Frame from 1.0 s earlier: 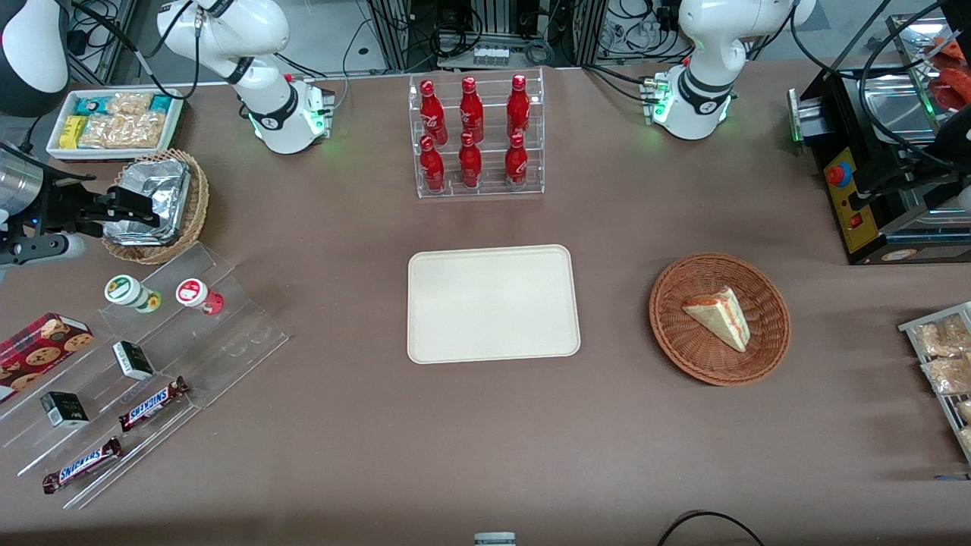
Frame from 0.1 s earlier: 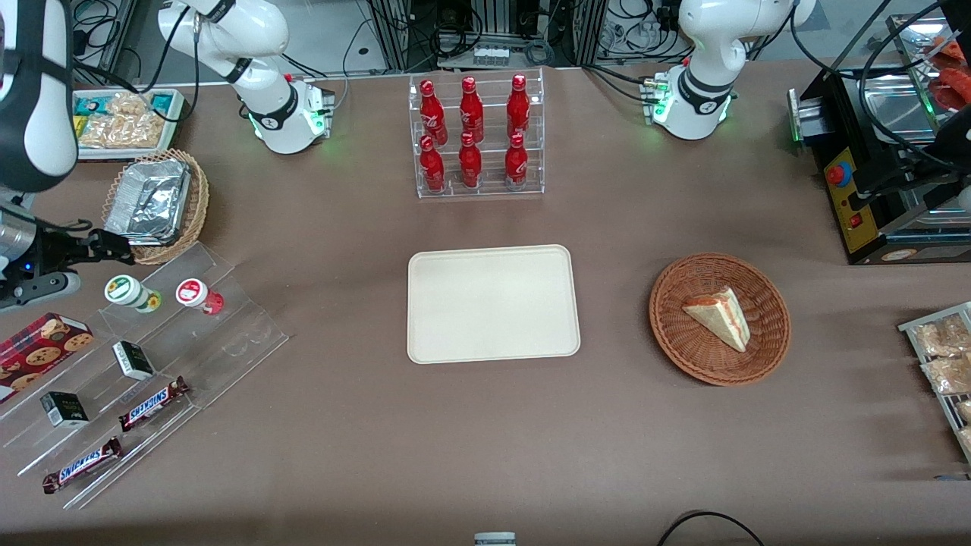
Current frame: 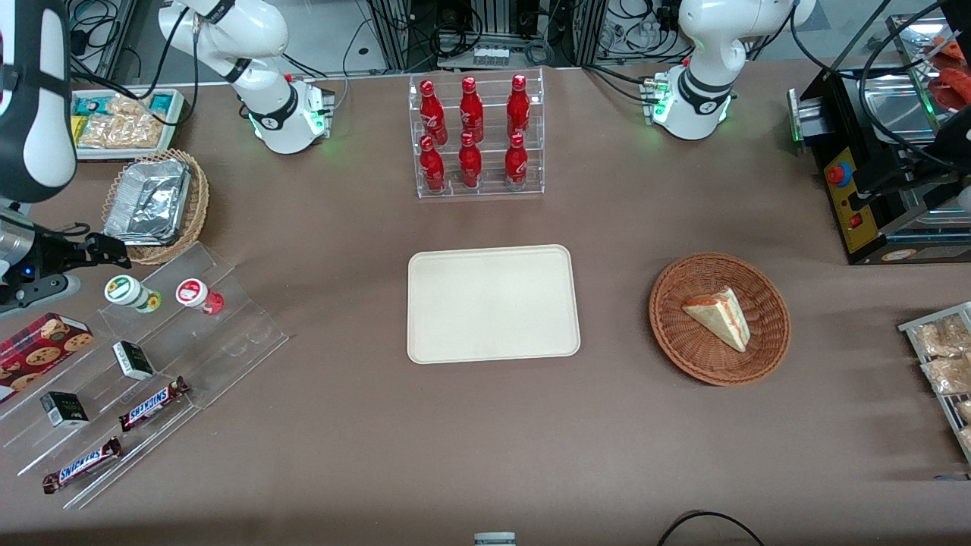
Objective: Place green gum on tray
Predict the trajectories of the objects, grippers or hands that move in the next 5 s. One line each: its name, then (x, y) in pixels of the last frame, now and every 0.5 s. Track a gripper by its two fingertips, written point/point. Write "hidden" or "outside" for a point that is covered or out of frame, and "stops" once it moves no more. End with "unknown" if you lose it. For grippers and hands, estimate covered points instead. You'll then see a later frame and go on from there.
green gum container with white lid: (132, 293) (132, 293) (132, 293) (132, 293) (158, 301) (259, 309) hidden hidden hidden hidden hidden
black robot gripper: (131, 261)/(126, 244) (131, 269)/(131, 251) (141, 283)/(145, 265) (140, 300)/(148, 280) (166, 306)/(175, 284) (269, 312)/(277, 289) (370, 310)/(374, 290) (452, 306)/(454, 290) (481, 308)/(481, 292) stops

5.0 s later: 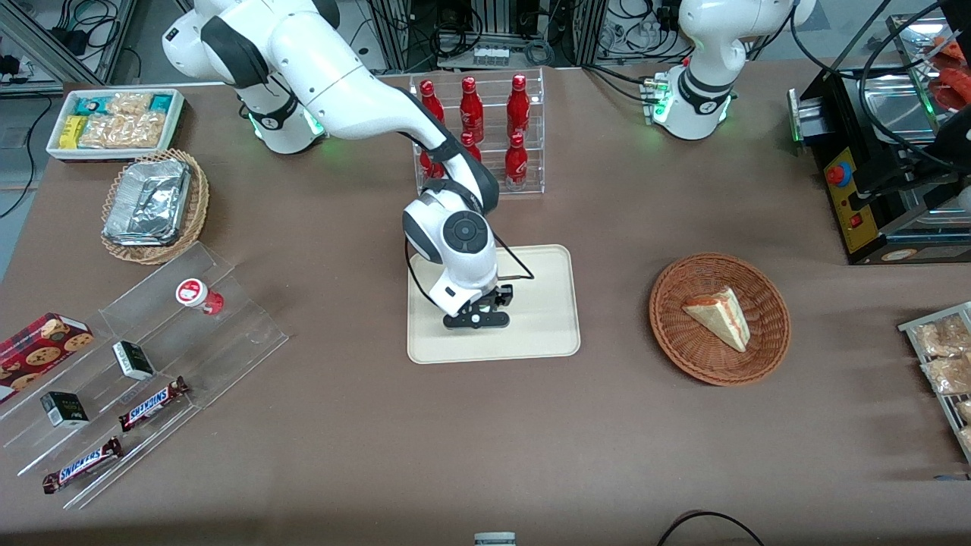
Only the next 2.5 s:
black robot gripper: (482, 311)/(482, 296) (501, 310)/(498, 292) (505, 309)/(502, 291) (460, 310)/(459, 289) (415, 310)/(414, 286) (378, 311)/(378, 284)

